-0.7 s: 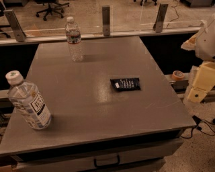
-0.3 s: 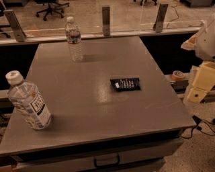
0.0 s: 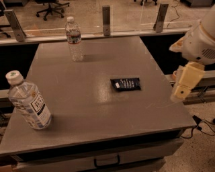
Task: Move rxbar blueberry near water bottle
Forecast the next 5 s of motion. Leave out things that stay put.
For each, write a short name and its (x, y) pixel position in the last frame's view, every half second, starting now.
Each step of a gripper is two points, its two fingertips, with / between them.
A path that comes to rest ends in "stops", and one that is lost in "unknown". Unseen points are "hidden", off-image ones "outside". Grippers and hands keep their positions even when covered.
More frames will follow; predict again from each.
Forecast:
dark blue rxbar snack bar: (125, 84) (125, 84) (125, 84) (125, 84) (126, 83) (127, 82) (129, 78) (129, 75) (123, 70) (116, 63) (109, 58)
robot gripper: (175, 100)/(170, 49) (151, 97)/(150, 56) (139, 97)/(140, 62) (132, 98)/(134, 68) (128, 92)/(130, 74) (128, 85)/(129, 76) (131, 82)/(132, 72) (131, 78)/(132, 69) (125, 73)/(126, 64) (118, 67)/(119, 57) (110, 61)/(112, 53)

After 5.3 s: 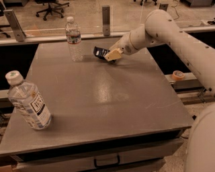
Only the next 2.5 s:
dark blue rxbar snack bar: (105, 55) (102, 55) (98, 55) (98, 56) stops
robot gripper: (106, 58)/(109, 50) (102, 58)/(105, 51) (98, 58)/(102, 51) (102, 59)/(111, 46) (106, 60)/(119, 40) (109, 61)/(125, 36)

